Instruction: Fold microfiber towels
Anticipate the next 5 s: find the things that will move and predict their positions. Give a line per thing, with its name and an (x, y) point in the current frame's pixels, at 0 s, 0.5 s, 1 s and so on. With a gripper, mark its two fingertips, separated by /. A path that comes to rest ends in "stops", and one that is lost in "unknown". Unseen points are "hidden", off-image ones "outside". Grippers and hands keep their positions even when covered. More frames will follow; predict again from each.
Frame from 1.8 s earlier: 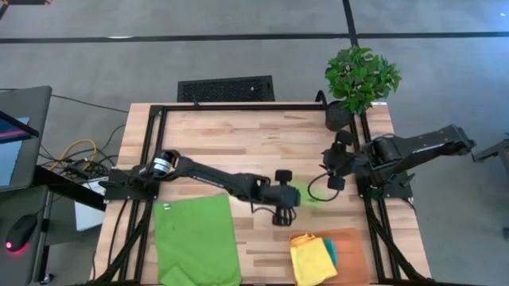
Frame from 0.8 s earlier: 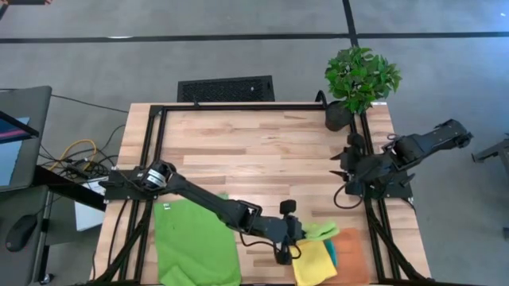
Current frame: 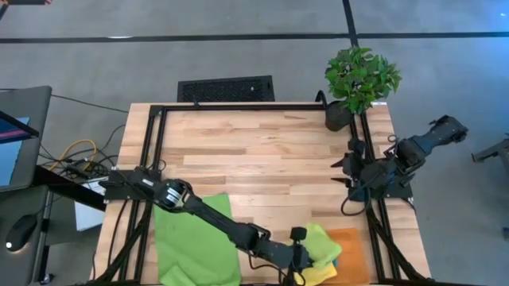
lime folded towel: (319, 245) (316, 258) stops
robot's left gripper: (317, 266)/(317, 266) (309, 282)/(309, 282) (310, 269)/(309, 273) (309, 266)/(308, 276) (310, 250)/(309, 261) (294, 237)/(293, 247) (258, 212)/(259, 222) (249, 224)/(251, 234) (240, 238)/(241, 248) (234, 234)/(235, 244) (214, 250)/(218, 260)
robot's right gripper: (331, 179)/(331, 166) (332, 181)/(332, 169) (332, 181)/(332, 169) (332, 181)/(332, 169) (332, 181)/(332, 169) (331, 183)/(331, 170) (323, 215)/(319, 202) (320, 255)/(312, 243) (312, 255)/(307, 243) (316, 260)/(310, 247) (317, 252)/(310, 238)

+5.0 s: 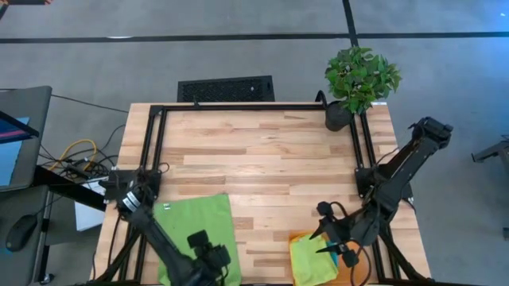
green towel with white tag: (196, 241) (196, 241) (197, 240) (200, 237) (205, 233) (210, 223) (214, 209) (218, 199) stops
robot's left gripper: (214, 250)/(218, 260) (198, 262)/(201, 271) (202, 234)/(205, 242) (216, 212)/(218, 219) (227, 188)/(228, 195) (229, 181)/(230, 188) (234, 158)/(235, 166) (229, 182)/(230, 191) (207, 208)/(210, 217) (202, 215)/(205, 223) (200, 220)/(203, 228)
robot's right gripper: (317, 252)/(310, 238) (308, 244)/(303, 230) (306, 241)/(301, 228) (307, 241)/(302, 227) (308, 240)/(302, 227) (308, 240)/(303, 227) (307, 240)/(302, 226) (300, 229)/(297, 215) (288, 219)/(285, 206) (272, 220)/(269, 208) (269, 222)/(266, 210)

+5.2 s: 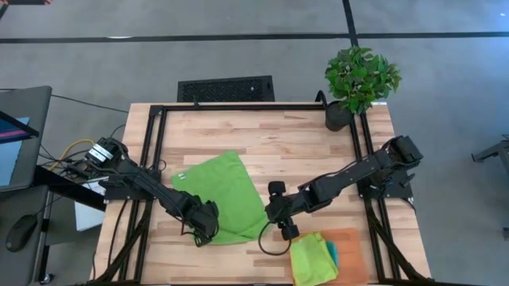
robot's left gripper: (205, 224)/(207, 232) (206, 226)/(207, 230) (208, 229)/(208, 230) (208, 227)/(210, 231) (211, 226)/(212, 232) stops

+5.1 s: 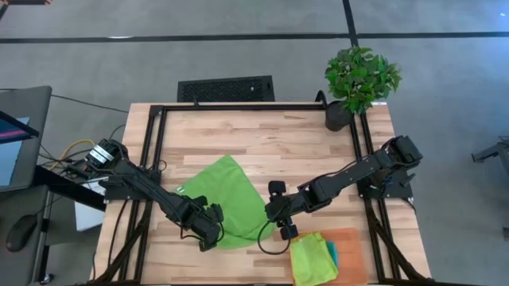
robot's left gripper: (213, 227)/(214, 229) (213, 226)/(214, 232) (214, 227)/(214, 229) (213, 228)/(214, 232) (214, 227)/(215, 232) (215, 228)/(217, 233) (211, 230)/(212, 235) (215, 231)/(216, 233) (215, 233)/(215, 233) (220, 229)/(220, 229) (227, 221)/(227, 221)
robot's right gripper: (269, 221)/(266, 210) (269, 221)/(266, 210) (269, 220)/(266, 211) (269, 220)/(266, 211) (269, 220)/(266, 211) (269, 221)/(266, 211) (269, 220)/(266, 211) (269, 220)/(266, 211) (269, 220)/(266, 211) (267, 221)/(264, 212) (255, 231)/(252, 223)

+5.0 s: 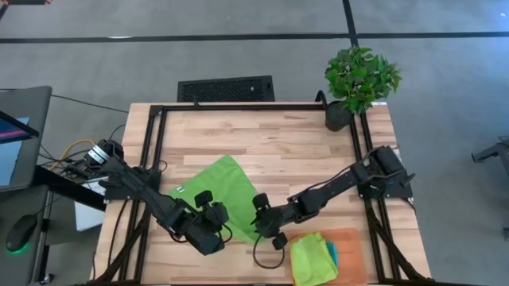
robot's left gripper: (227, 221)/(227, 221) (226, 216)/(226, 216) (225, 214)/(225, 214) (225, 213)/(225, 213) (225, 214)/(225, 214) (229, 213)/(229, 213) (235, 212)/(235, 212) (234, 210)/(234, 210) (221, 210)/(221, 210) (206, 213)/(206, 213) (201, 224)/(201, 224)
robot's right gripper: (255, 231)/(252, 223) (250, 233)/(247, 225) (249, 234)/(247, 227) (244, 233)/(243, 226) (245, 231)/(244, 224) (247, 230)/(246, 223) (254, 230)/(253, 223) (262, 231)/(261, 224) (268, 227)/(266, 221) (269, 227)/(267, 220) (264, 222)/(264, 222)

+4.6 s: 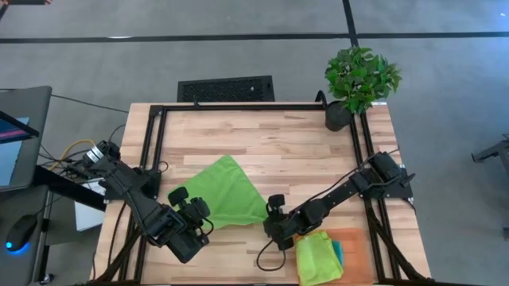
green towel with white tag: (219, 198) (217, 200) (212, 197) (209, 193) stops
robot's left gripper: (204, 214)/(204, 214) (201, 228)/(201, 228) (189, 228)/(189, 228) (179, 210)/(179, 210) (175, 202)/(175, 202) (169, 198)/(176, 201) (175, 189)/(182, 191) (186, 188)/(191, 191) stops
robot's right gripper: (268, 225)/(267, 219) (262, 223)/(262, 222) (246, 191)/(246, 191) (236, 168)/(236, 168) (233, 164)/(233, 163) (231, 162)/(231, 156) stops

